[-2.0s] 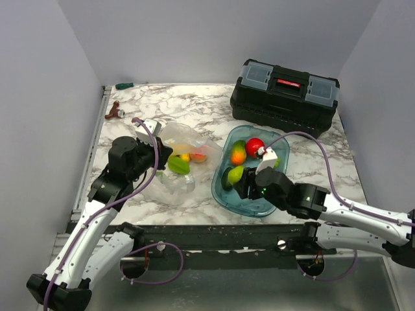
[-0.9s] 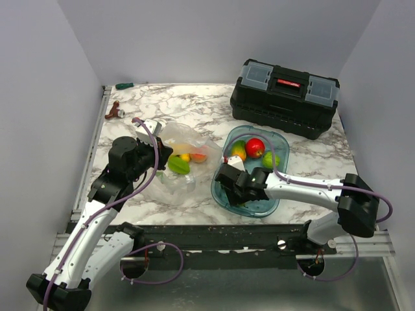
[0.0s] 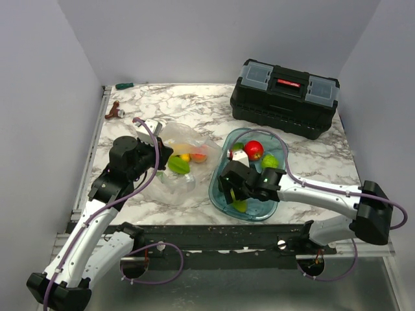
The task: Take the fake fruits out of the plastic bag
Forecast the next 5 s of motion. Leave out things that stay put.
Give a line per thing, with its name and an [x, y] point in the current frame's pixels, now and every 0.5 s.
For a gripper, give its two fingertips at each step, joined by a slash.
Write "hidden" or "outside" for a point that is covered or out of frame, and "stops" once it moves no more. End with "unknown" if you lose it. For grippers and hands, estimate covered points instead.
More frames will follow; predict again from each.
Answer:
green starfruit: [178, 165] [178, 165] [178, 165] [179, 166] [178, 167] hidden hidden [182, 161] [185, 161] [202, 154] [238, 156]
robot's right gripper: [227, 195]/[246, 188] [200, 171]/[215, 166] [180, 166]/[190, 163] [170, 162]/[185, 157] [171, 165]/[188, 159] [174, 167]/[186, 162] [176, 168]/[187, 163] [177, 169]/[189, 165] [181, 170]/[192, 166] [197, 159]/[210, 155] [234, 160]/[248, 161]

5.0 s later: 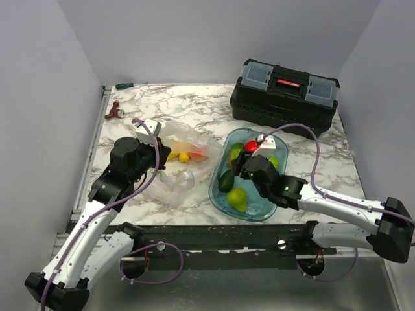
green starfruit: [239, 156] [248, 166] [244, 174] [242, 179] stops
robot's left gripper: [170, 148]/[170, 148] [170, 148]/[170, 148] [172, 149]/[172, 149] [173, 150]/[174, 150] [176, 150]/[176, 150] [181, 151]/[181, 151] [187, 154]/[187, 154] stops
robot's right gripper: [235, 160]/[248, 160] [242, 167]/[254, 170] [237, 176]/[249, 178] [234, 176]/[250, 178] [231, 156]/[248, 158] [197, 167]/[208, 163] [182, 162]/[195, 158] [177, 151]/[191, 147] [183, 147]/[202, 144] [180, 145]/[196, 142] [186, 147]/[196, 145]

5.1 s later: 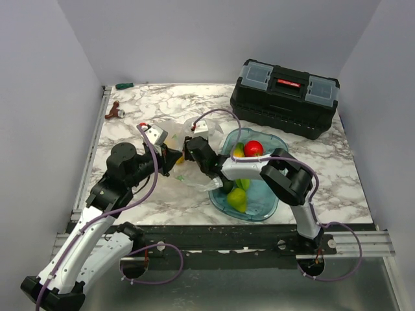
clear plastic bag: [184, 159] [182, 158] [181, 157] [181, 157] [181, 157] [181, 157] [181, 157] [181, 157] [180, 160] [179, 166] [179, 166]
peach: hidden [183, 150] [190, 148] [217, 141] [253, 158] [255, 169] [256, 173] stops
round yellow pear: [180, 158] [174, 157] [166, 157] [165, 157] [165, 157] [165, 157] [165, 157] [165, 157] [165, 157] hidden hidden
robot's left gripper: [182, 152]/[182, 152] [173, 147]/[173, 147] [166, 145]/[167, 145] [166, 145]/[166, 145] [166, 145]/[166, 145] [166, 145]/[166, 145] [168, 146]/[168, 146] [170, 146]/[170, 146] [170, 146]/[170, 146] [169, 156]/[169, 156] [166, 159]/[166, 159]
robot's right gripper: [186, 147]/[196, 145] [182, 153]/[192, 150] [191, 152]/[200, 149] [219, 141]/[230, 140] [252, 160]/[263, 161] [255, 170]/[265, 172] [251, 172]/[266, 175] [239, 154]/[257, 157] [178, 174]/[188, 170] [169, 201]/[174, 198] [172, 172]/[182, 169]

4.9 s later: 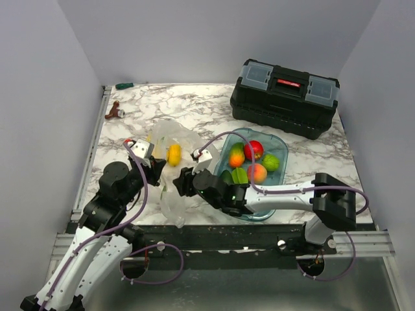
long yellow fruit: [174, 155] [176, 154] [178, 154] hidden hidden [181, 154] [192, 158] [222, 163] hidden hidden hidden
robot's left gripper: [165, 160]/[166, 160] [167, 160]/[167, 160] [171, 161]/[171, 161] [175, 162]/[175, 162] [174, 162]/[174, 162] [172, 161]/[172, 161] [174, 161]/[174, 161] [167, 160]/[167, 160] stops
robot's right gripper: [174, 180]/[183, 177] [171, 163]/[186, 160] [166, 157]/[184, 153] [163, 157]/[176, 154] [172, 157]/[178, 156] [179, 158]/[184, 157] [192, 167]/[198, 166] [234, 174]/[239, 174] [266, 188]/[272, 191] [267, 190]/[274, 192] [262, 193]/[270, 194]

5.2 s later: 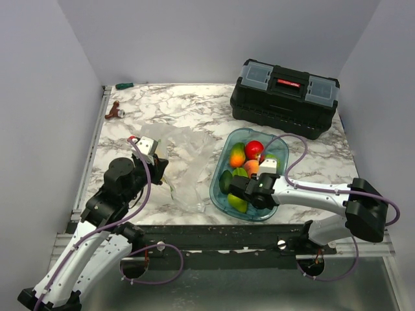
clear plastic bag: [175, 166] [175, 166] [179, 169] [180, 171] [176, 172] [173, 174] [169, 177] [165, 178] [164, 174] [163, 170] [160, 171]
round yellow pear: hidden hidden hidden [170, 160] hidden hidden hidden hidden hidden [185, 166] [211, 173]
robot's left gripper: [168, 160]/[168, 160] [168, 160]/[168, 160] [180, 166]/[180, 166] [186, 170]/[186, 170] [189, 172]/[189, 173] [189, 173]/[189, 173] [189, 173]/[189, 173] [187, 170]/[187, 170] [177, 164]/[177, 164] [166, 159]/[166, 159] [164, 158]/[164, 158]
robot's right gripper: [259, 193]/[270, 195] [241, 178]/[254, 179] [189, 167]/[200, 165] [168, 179]/[182, 173] [158, 164]/[175, 162] [156, 167]/[174, 163] [147, 170]/[164, 164] [161, 168]/[175, 164] [167, 156]/[182, 153] [172, 157]/[186, 153] [190, 145]/[205, 142]

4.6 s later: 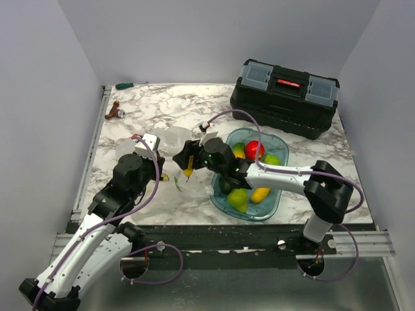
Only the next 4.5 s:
long yellow fruit: [261, 192] [261, 192] [261, 192] hidden hidden hidden hidden hidden [261, 183] [261, 183]
round yellow pear: [189, 167] [219, 175] [246, 185] [257, 201] [256, 205] [256, 205] [257, 204] stops
robot's left gripper: [164, 158]/[164, 158] [164, 158]/[164, 158] [164, 160]/[164, 161] [163, 160]/[163, 160] [164, 160]/[164, 160] [164, 160]/[165, 160] [162, 160]/[167, 161] [156, 156]/[173, 161] [140, 140]/[167, 147] [82, 145]/[113, 155]
robot's right gripper: [175, 157]/[189, 153] [202, 145]/[217, 143] [239, 177]/[256, 178] [247, 194]/[265, 194] [246, 199]/[264, 198] [245, 199]/[264, 197] [243, 198]/[265, 195] [243, 184]/[267, 182] [260, 156]/[284, 157] [302, 136]/[320, 138]

